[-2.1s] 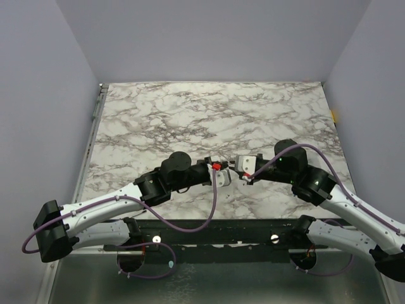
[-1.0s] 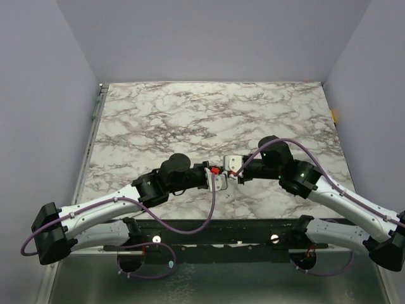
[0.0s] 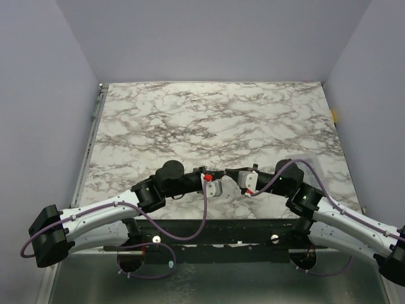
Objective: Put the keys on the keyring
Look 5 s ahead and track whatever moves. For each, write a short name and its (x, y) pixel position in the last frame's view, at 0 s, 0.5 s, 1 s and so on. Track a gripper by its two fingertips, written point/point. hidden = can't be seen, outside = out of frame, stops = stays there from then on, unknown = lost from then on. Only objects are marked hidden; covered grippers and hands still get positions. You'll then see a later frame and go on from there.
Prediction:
flat metal keyring with keys: (213, 175) (214, 175) (214, 175) (215, 173) (218, 171) (219, 170) (219, 170) (220, 173) (222, 177) stops
robot's left gripper: (225, 174)/(225, 174) (228, 176)/(228, 176) (229, 174)/(229, 178) (228, 171)/(230, 181) (230, 170)/(231, 178) (230, 169)/(231, 171) (231, 168)/(231, 168) (229, 170)/(229, 170) (230, 175)/(230, 175) stops
robot's right gripper: (225, 170)/(225, 170) (228, 172)/(228, 172) (229, 171)/(229, 171) (231, 169)/(231, 169) (231, 168)/(231, 168) (232, 168)/(232, 168) (232, 168)/(233, 167) (229, 175)/(231, 166) stops

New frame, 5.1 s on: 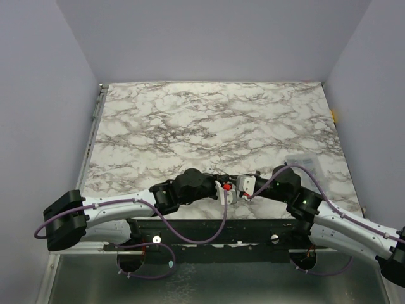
flat metal keyring with keys: (223, 179) (223, 180) (223, 176) (224, 172) (223, 166) (221, 166) (220, 167) (222, 166) (222, 167) (220, 170) (219, 175)
robot's left gripper: (230, 178)/(230, 178) (229, 168)/(231, 179) (228, 164)/(231, 178) (227, 181)/(226, 192) (225, 169)/(227, 181) (225, 162)/(229, 175) (232, 165)/(234, 171) (234, 165)/(235, 167) (234, 159)/(235, 163) (217, 160)/(221, 173) (220, 159)/(222, 181)
robot's right gripper: (230, 177)/(230, 175) (231, 178)/(232, 176) (232, 175)/(232, 173) (236, 164)/(236, 163) (236, 163)/(237, 163) (234, 166)/(234, 166) (233, 166)/(234, 166) (235, 165)/(235, 164) (237, 164)/(237, 163) (235, 167)/(235, 167) (232, 171)/(232, 171)

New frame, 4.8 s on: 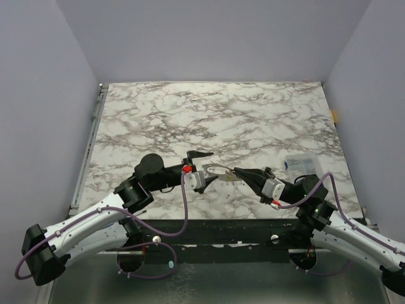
flat metal keyring with keys: (219, 172) (219, 177) (219, 177) (219, 177) (219, 178) (223, 176) (222, 182) (223, 186) (223, 186) (220, 182) (217, 179)
robot's left gripper: (214, 155)/(219, 176) (226, 165)/(226, 185) (231, 168)/(232, 178) (231, 167)/(232, 180) (231, 177)/(231, 178) (230, 174)/(230, 175) (229, 180)/(229, 180) (231, 186)/(231, 187) (231, 187)/(231, 188) (230, 181)/(230, 182) (228, 177)/(228, 178)
robot's right gripper: (233, 169)/(233, 169) (231, 172)/(231, 172) (230, 174)/(230, 173) (230, 174)/(230, 174) (231, 174)/(231, 173) (230, 180)/(233, 164) (235, 186)/(235, 170) (235, 185)/(234, 174) (234, 181)/(234, 181) (233, 175)/(233, 175) (229, 171)/(230, 169)

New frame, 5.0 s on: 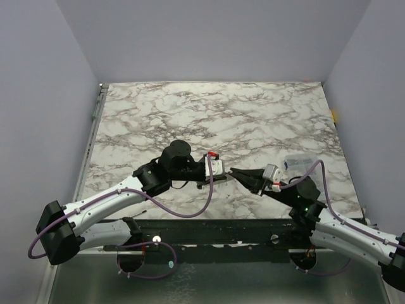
flat metal keyring with keys: (217, 179) (222, 177) (223, 185) (225, 188) (225, 190) (225, 192) stops
robot's left gripper: (228, 177)/(228, 178) (229, 175)/(229, 176) (229, 184)/(229, 185) (233, 188)/(233, 189) (233, 189)/(233, 190) (233, 191)/(233, 191) (233, 191)/(233, 191) (233, 191)/(232, 192) stops
robot's right gripper: (229, 170)/(230, 169) (230, 175)/(239, 147) (240, 194)/(240, 168) (236, 199)/(238, 171) (236, 197)/(236, 179) (232, 187)/(232, 180) (234, 187)/(235, 178) (235, 183)/(235, 183) (237, 195)/(239, 173) (234, 195)/(234, 181) (233, 191)/(233, 183)

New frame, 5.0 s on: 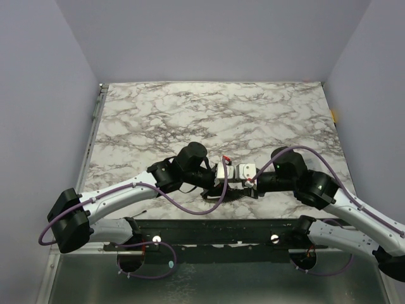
flat metal keyring with keys: (225, 194) (225, 194) (225, 194) (224, 194) (221, 189) (218, 185) (218, 181) (222, 175) (223, 177) (225, 187) (226, 195)
robot's left gripper: (233, 194)/(232, 195) (233, 194)/(233, 194) (233, 194)/(233, 195) (232, 192)/(232, 193) (228, 183)/(228, 184) (227, 181)/(227, 182) (229, 177)/(229, 178) (229, 172)/(229, 173) (231, 175)/(231, 176) (233, 184)/(233, 184) (235, 194)/(235, 195)
robot's right gripper: (233, 191)/(233, 182) (234, 192)/(233, 183) (235, 188)/(235, 188) (235, 184)/(235, 184) (228, 175)/(228, 175) (226, 173)/(226, 172) (232, 177)/(237, 163) (237, 178)/(244, 158) (238, 186)/(243, 164) (242, 187)/(243, 168) (244, 190)/(243, 177)

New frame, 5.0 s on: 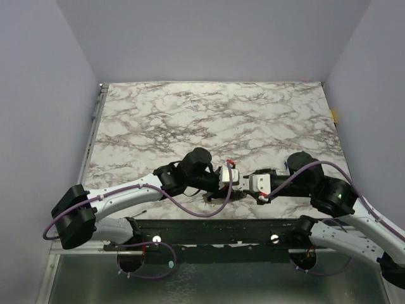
flat metal keyring with keys: (227, 195) (227, 196) (226, 196) (226, 196) (226, 196) (225, 196) (224, 196) (222, 196) (222, 193) (223, 188) (224, 184)
robot's left gripper: (235, 195)/(235, 196) (235, 195)/(235, 196) (235, 195)/(235, 195) (235, 196)/(235, 196) (234, 196)/(234, 197) (233, 196)/(233, 197) (233, 197)/(233, 197) (231, 195)/(231, 195) (232, 192)/(232, 193) (232, 189)/(232, 190) (231, 182)/(231, 183)
robot's right gripper: (244, 191)/(243, 178) (241, 197)/(240, 186) (238, 196)/(238, 187) (238, 195)/(237, 189) (238, 193)/(238, 190) (237, 194)/(236, 189) (236, 192)/(236, 192) (233, 189)/(233, 189) (234, 186)/(234, 186) (233, 182)/(233, 182) (232, 178)/(234, 170)

